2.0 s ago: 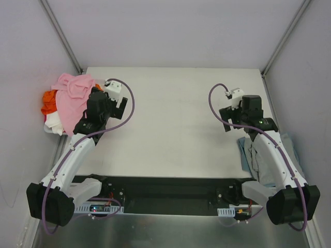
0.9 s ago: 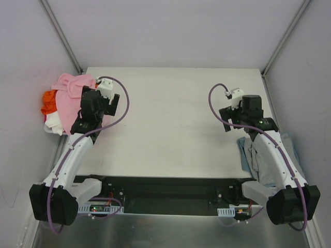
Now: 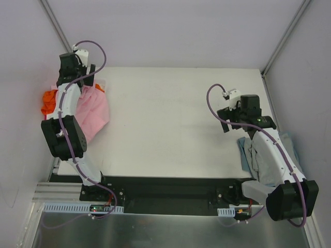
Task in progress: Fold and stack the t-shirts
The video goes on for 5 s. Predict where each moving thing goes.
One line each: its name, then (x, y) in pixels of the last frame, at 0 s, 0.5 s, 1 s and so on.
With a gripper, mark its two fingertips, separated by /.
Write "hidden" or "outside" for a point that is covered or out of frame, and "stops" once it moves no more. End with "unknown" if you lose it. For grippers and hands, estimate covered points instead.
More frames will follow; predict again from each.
pink t-shirt: (81, 107) (81, 107) (81, 107) (82, 107) (89, 102) (117, 84) (133, 75) (125, 78) (148, 82) (149, 85) (132, 81)
robot's left gripper: (68, 75)/(88, 79) (74, 83)/(93, 87) (77, 82)/(90, 85) (84, 86)/(85, 86) (84, 67)/(85, 67) (107, 40)/(108, 41) (111, 35)/(112, 35) (115, 41)/(116, 41) (144, 41)/(145, 42) (135, 50)/(136, 50) (127, 45)/(128, 46)

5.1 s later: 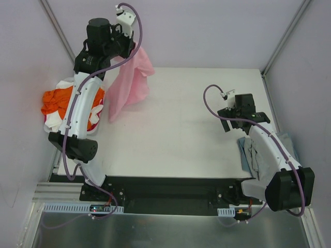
pink t-shirt: (129, 80) (164, 99) (172, 111) (172, 111) (172, 111) (172, 111) (172, 111) (172, 111) (172, 111) (172, 110) (170, 102)
robot's left gripper: (133, 44)/(134, 44) (147, 46)/(163, 57) (131, 74)/(146, 86) (120, 70)/(136, 78) (130, 72)/(144, 79) (131, 75)/(145, 82) (130, 80)/(144, 87) (131, 82)/(145, 90) (135, 89)/(145, 95) (140, 92)/(140, 93) (136, 78)/(136, 78)
robot's right gripper: (227, 125)/(244, 118) (226, 126)/(244, 119) (222, 119)/(239, 110) (210, 85)/(225, 76) (193, 91)/(206, 83) (186, 91)/(198, 82) (187, 93)/(199, 84) (188, 96)/(199, 88) (190, 99)/(197, 93) (195, 96)/(195, 96) (202, 86)/(202, 86)

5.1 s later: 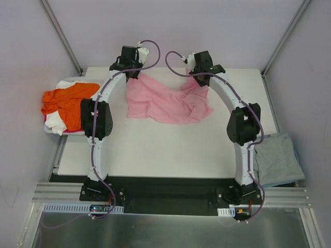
pink t-shirt: (169, 100) (171, 92) (172, 98) (173, 118) stops
robot's left gripper: (135, 73)/(135, 73) (124, 56)/(125, 56) (123, 90)/(124, 91) (113, 103)/(125, 111) (123, 90)/(132, 96) (124, 104)/(132, 110) (124, 107)/(132, 113) (125, 107)/(133, 112) (125, 109)/(132, 115) (125, 110)/(132, 115) (129, 118)/(130, 119)
robot's right gripper: (204, 81)/(204, 81) (222, 69)/(222, 69) (226, 105)/(227, 104) (224, 129)/(236, 122) (216, 121)/(225, 115) (215, 123)/(223, 117) (212, 123)/(220, 117) (211, 122)/(218, 116) (211, 125)/(218, 120) (212, 126)/(216, 122) (213, 125)/(215, 123)

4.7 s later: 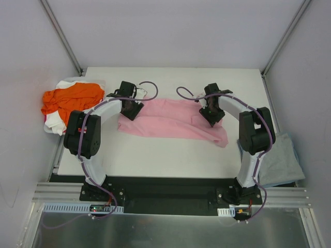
pink t-shirt: (173, 119) (173, 119) (173, 118) (174, 118) (176, 119) (179, 121) (181, 123) (185, 129) (187, 133) stops
robot's left gripper: (125, 112)/(133, 118) (129, 119)/(129, 120) (128, 105)/(128, 106) (125, 101)/(126, 102) (125, 103)/(126, 103) (126, 102)/(126, 102) (133, 119)/(136, 122) (127, 113)/(136, 122) (133, 114)/(142, 123) (136, 117)/(145, 126) (142, 118)/(150, 126)
robot's right gripper: (212, 126)/(216, 122) (215, 123)/(215, 123) (216, 118)/(216, 118) (218, 112)/(218, 112) (221, 120)/(221, 120) (221, 145)/(221, 145) (221, 150)/(221, 150) (228, 158)/(228, 158) (230, 158)/(230, 158) (223, 148)/(223, 148) (223, 143)/(223, 143)

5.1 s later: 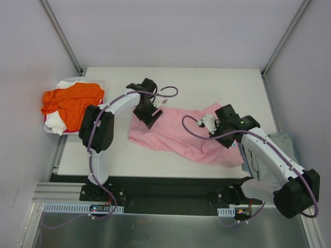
pink t-shirt: (187, 134) (187, 134) (186, 133) (184, 131) (183, 117) (183, 99) (182, 88) (181, 79) (181, 70) (183, 70) (189, 97)
robot's left gripper: (142, 120)/(150, 128) (141, 123)/(149, 131) (145, 126)/(147, 127) (144, 123)/(144, 124) (136, 93)/(137, 94) (131, 72)/(132, 73) (130, 59)/(130, 59) (126, 45)/(127, 46) (122, 29)/(123, 29) (117, 33)/(118, 33) (94, 50)/(96, 51)
robot's right gripper: (223, 143)/(223, 143) (224, 142)/(224, 142) (224, 142)/(224, 142) (225, 140)/(225, 140) (233, 112)/(233, 112) (245, 83)/(245, 83) (247, 70)/(247, 70) (258, 56)/(258, 56) (261, 45)/(261, 45) (264, 40)/(264, 40) (303, 68)/(303, 68)

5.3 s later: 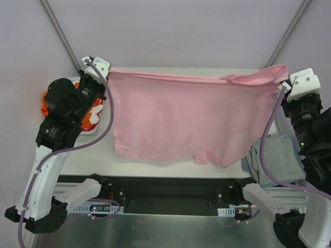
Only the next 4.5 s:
pink t-shirt: (192, 116) (187, 110) (189, 82) (194, 97) (187, 121) (180, 121) (176, 112) (176, 109) (182, 74) (179, 91)
robot's left gripper: (104, 71)/(105, 71) (114, 67)/(115, 68) (109, 44)/(110, 45) (96, 72)/(97, 72) (99, 80)/(100, 81) (116, 73)/(117, 74) (123, 79)/(124, 80) (120, 76)/(120, 77) (86, 36)/(87, 37) (77, 56)/(79, 57)
robot's right gripper: (291, 82)/(291, 82) (268, 75)/(268, 75) (272, 52)/(272, 52) (284, 85)/(284, 85) (280, 96)/(280, 96) (249, 77)/(249, 77) (235, 83)/(235, 83) (237, 82)/(237, 82) (277, 45)/(277, 45) (285, 69)/(285, 69)

